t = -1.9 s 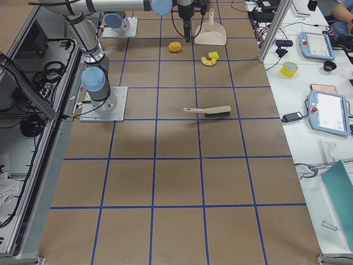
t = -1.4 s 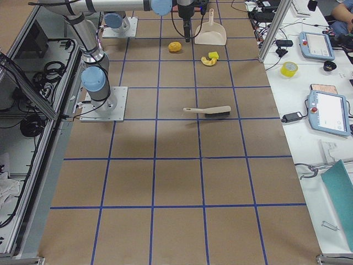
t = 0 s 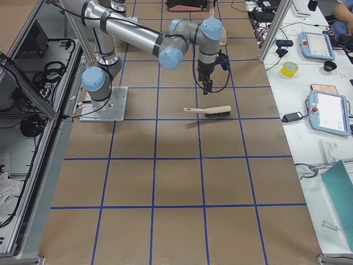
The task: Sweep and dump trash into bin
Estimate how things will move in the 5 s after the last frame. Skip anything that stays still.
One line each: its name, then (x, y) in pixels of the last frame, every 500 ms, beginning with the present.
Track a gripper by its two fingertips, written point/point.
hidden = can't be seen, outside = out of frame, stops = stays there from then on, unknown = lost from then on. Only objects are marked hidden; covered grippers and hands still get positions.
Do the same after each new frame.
beige hand brush with black bristles: (210, 112) (210, 112) (210, 112) (210, 110) (211, 108) (211, 102) (212, 87) (213, 72) (213, 63) (213, 56) (213, 50)
yellow sponge piece: hidden hidden hidden (213, 55) hidden hidden hidden (213, 55) (212, 52) (210, 47) (208, 44)
curved yellow-orange croissant piece: hidden hidden hidden (208, 62) hidden hidden hidden (210, 62) (209, 58) (207, 53) (206, 49)
robot's left gripper: (216, 11)/(205, 13) (215, 18)/(204, 19) (214, 20)/(203, 21) (214, 24)/(204, 24) (214, 26)/(205, 27) (211, 29)/(207, 29) stops
robot's right gripper: (202, 89)/(207, 102) (197, 102)/(201, 115) (194, 106)/(198, 118) (194, 111)/(196, 116) (195, 109)/(196, 113) (197, 97)/(197, 101) (197, 79)/(198, 82) (199, 69)/(199, 72) (199, 63)/(200, 66) (199, 57)/(199, 59) (200, 46)/(199, 49)

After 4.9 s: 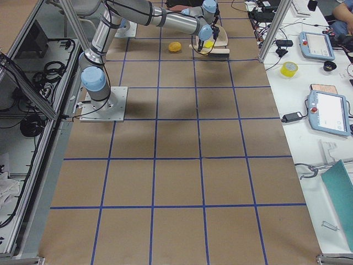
beige hand brush with black bristles: (213, 51) (214, 46) (214, 41) (211, 42) (204, 50) (200, 48) (203, 40) (206, 37) (207, 39) (202, 44) (192, 50)
beige dustpan: (212, 35) (212, 35) (212, 35) (212, 35) (211, 34) (211, 34) (211, 34) (210, 34) (208, 33) (201, 32) (191, 31)
yellow sponge piece: (208, 44) (208, 42) (207, 41) (207, 40) (206, 39) (206, 39) (207, 35) (207, 32) (206, 31) (199, 30) (189, 29)
curved yellow-orange croissant piece: (206, 49) (206, 49) (206, 49) (206, 48) (206, 48) hidden (211, 34) (210, 34) (208, 33) (201, 32) (191, 31)
robot's left gripper: (209, 30)/(208, 30) (210, 30)/(208, 30) (210, 30)/(208, 30) (210, 29)/(208, 29) (208, 31)/(207, 31) (208, 31)/(207, 31) (208, 30)/(207, 30) (208, 30)/(207, 30) (208, 29)/(207, 29) (200, 26)/(199, 26) (187, 26)/(186, 26)
robot's right gripper: (200, 49)/(199, 51) (201, 37)/(200, 39) (201, 32)/(200, 34) (200, 38)/(199, 41) (189, 47)/(189, 49) (186, 44)/(185, 46) (191, 34)/(190, 36) (193, 27)/(192, 30) (194, 31)/(193, 34) (189, 40)/(188, 42) (173, 48)/(173, 50)

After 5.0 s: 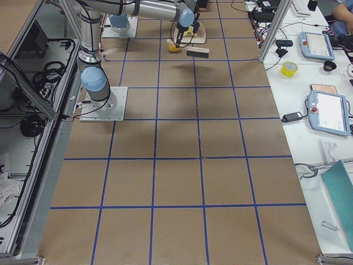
beige hand brush with black bristles: (191, 50) (182, 50) (177, 47) (179, 41) (181, 35) (186, 37) (193, 40) (199, 43) (209, 66) (214, 84) (215, 94)
beige dustpan: (190, 31) (185, 32) (182, 32) (182, 32) (182, 31) (183, 30) (185, 28) (186, 26) hidden hidden hidden
yellow sponge piece: (189, 29) (184, 30) (181, 30) (182, 29) (182, 29) (184, 27) (185, 26) (187, 24) hidden hidden hidden
curved yellow-orange croissant piece: (190, 31) (186, 32) (183, 33) (184, 31) (184, 30) hidden hidden hidden hidden hidden hidden
round orange bread lump: (175, 47) (175, 46) (175, 45) (173, 41) (172, 37) (173, 34) (175, 31) (177, 27) hidden hidden hidden
robot's left gripper: (187, 26)/(186, 26) (183, 27)/(181, 27) (183, 27)/(181, 27) (183, 27)/(182, 27) (183, 27)/(182, 27) (184, 26)/(183, 26) (185, 24)/(184, 24) (186, 21)/(185, 21) (190, 2)/(189, 2) outside outside
robot's right gripper: (173, 48)/(172, 50) (165, 48)/(164, 50) (163, 45)/(162, 48) (168, 31)/(166, 33) (169, 28)/(168, 30) (171, 28)/(169, 30) (175, 30)/(174, 32) (186, 41)/(185, 43) (195, 65)/(195, 68) (198, 90)/(198, 93) (200, 99)/(200, 103)

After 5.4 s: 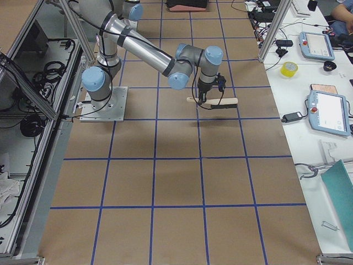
beige hand brush with black bristles: (215, 102) (215, 105) (215, 107) (214, 108) stops
robot's right gripper: (199, 101)/(200, 104) (199, 104)/(199, 107) (200, 107)/(200, 110) (200, 108)/(200, 111) (199, 109)/(199, 112) (199, 107)/(200, 113) (201, 103)/(202, 113) (199, 83)/(198, 95) (196, 59)/(195, 71) (195, 51)/(194, 63) (191, 45)/(192, 56)

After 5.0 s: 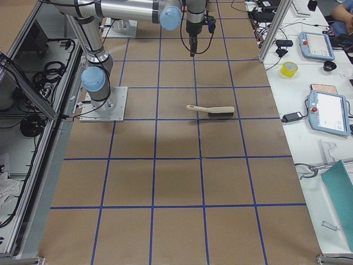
beige dustpan: hidden hidden hidden hidden hidden hidden hidden (211, 13) (210, 27) (209, 31) (209, 33)
robot's left gripper: outside outside outside outside outside outside outside (212, 8)/(211, 8) (211, 20)/(210, 20) (210, 23)/(208, 23) (213, 20)/(205, 20)
robot's right gripper: (191, 45)/(192, 56) (189, 44)/(190, 56) (189, 42)/(190, 54) (188, 43)/(189, 54) (188, 44)/(189, 55) (188, 44)/(189, 55) (188, 44)/(189, 55) (187, 40)/(188, 51) (186, 38)/(186, 50) (184, 39)/(185, 50) (183, 39)/(184, 51)

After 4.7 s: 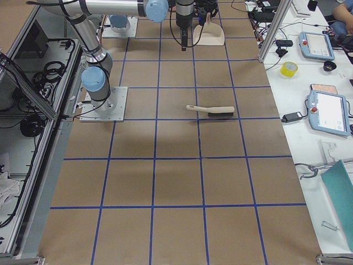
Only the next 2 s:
robot's left gripper: (210, 23)/(207, 23) (214, 14)/(204, 15) (208, 0)/(199, 4) outside outside

